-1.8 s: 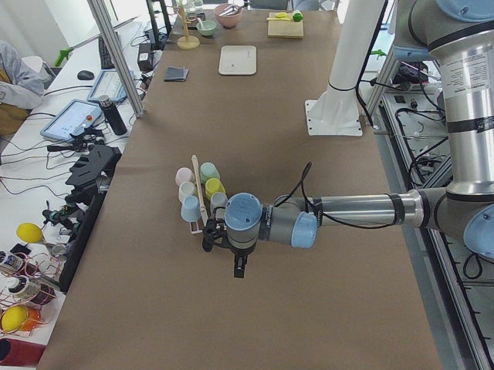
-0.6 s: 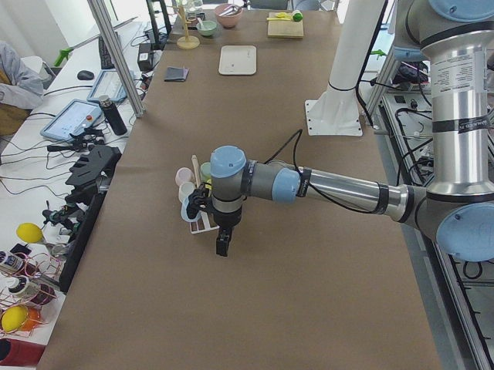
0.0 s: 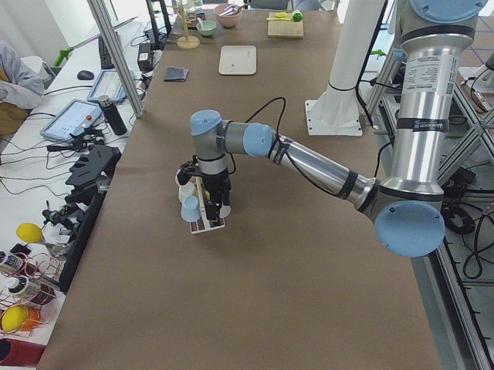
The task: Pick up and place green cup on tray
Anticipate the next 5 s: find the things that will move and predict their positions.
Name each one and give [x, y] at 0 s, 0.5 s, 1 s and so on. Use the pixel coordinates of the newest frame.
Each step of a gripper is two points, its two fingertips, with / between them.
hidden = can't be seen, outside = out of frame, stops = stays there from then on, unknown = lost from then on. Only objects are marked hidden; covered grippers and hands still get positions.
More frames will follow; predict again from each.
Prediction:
robot's left gripper: [218, 225]/[227, 206] [210, 185]/[227, 178] [210, 162]/[231, 164] [205, 155]/[227, 160] [202, 156]/[223, 162] [206, 160]/[225, 166] [204, 161]/[222, 169] [203, 166]/[221, 175] [201, 169]/[219, 178] [198, 170]/[215, 179] [198, 172]/[214, 181]
robot's right gripper: [247, 12]/[250, 6] [246, 19]/[249, 13] [248, 31]/[250, 26] [245, 39]/[245, 34] [234, 44]/[235, 39] [236, 50]/[237, 45] [237, 52]/[238, 48] [238, 53]/[238, 50] [238, 52]/[239, 51] [238, 50]/[238, 50] [232, 46]/[232, 46]

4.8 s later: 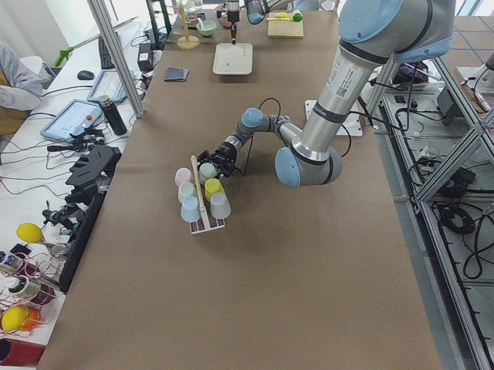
green cup: [208, 173] [207, 172] [208, 168] [212, 157] [218, 147] [226, 136] [232, 126] [233, 118] [234, 109] [229, 105] [221, 103]
cream tray: [232, 59] [221, 68] [212, 79] [209, 95] [210, 104] [212, 111] [214, 116] stops
robot's left gripper: [197, 171]/[214, 180] [199, 173]/[212, 180] [199, 169]/[213, 175] [201, 156]/[215, 163] [212, 143]/[228, 150] [228, 136]/[240, 142] [230, 132]/[235, 132] [238, 123]/[238, 117] [238, 114]/[237, 107] [222, 110]/[222, 103] [220, 103]/[223, 95]
robot's right gripper: [234, 47]/[234, 47] [221, 50]/[221, 50] [213, 66]/[213, 65] [212, 79]/[212, 79] [212, 89]/[212, 89] [215, 95]/[215, 95] [216, 96]/[217, 96] [206, 82]/[208, 78] [201, 52]/[203, 46] [204, 30]/[203, 23] [212, 7]/outside

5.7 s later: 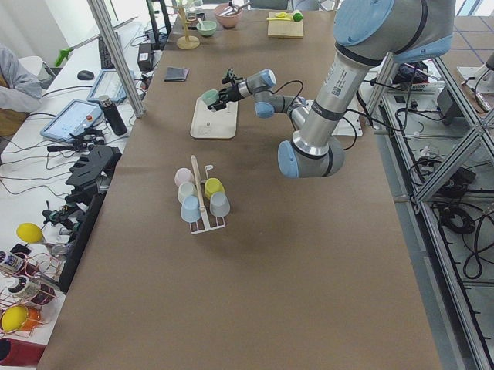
green cup: [211, 99] [209, 102] [208, 105] [206, 108] [209, 108] [211, 109] [211, 108] [211, 108] [212, 107] [214, 108] [216, 109]
robot's right gripper: [231, 9]/[233, 3] [234, 15]/[236, 8] [238, 11]/[240, 5] [244, 7]/[247, 1] [244, 6]/outside [244, 5]/outside stops

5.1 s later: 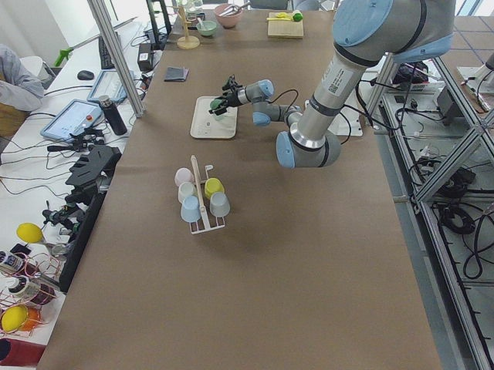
robot's left gripper: [210, 112]/[216, 101] [210, 102]/[217, 92] [196, 92]/[205, 82] [173, 105]/[183, 94] [157, 150]/[167, 136] [167, 189]/[173, 171] [187, 221]/[189, 198] [204, 250]/[207, 223] [211, 266]/[216, 239] [220, 263]/[225, 235] [218, 258]/[225, 231]
robot's right gripper: [243, 2]/outside [244, 1]/outside outside outside [241, 1]/outside [237, 1]/outside [235, 5]/outside stops

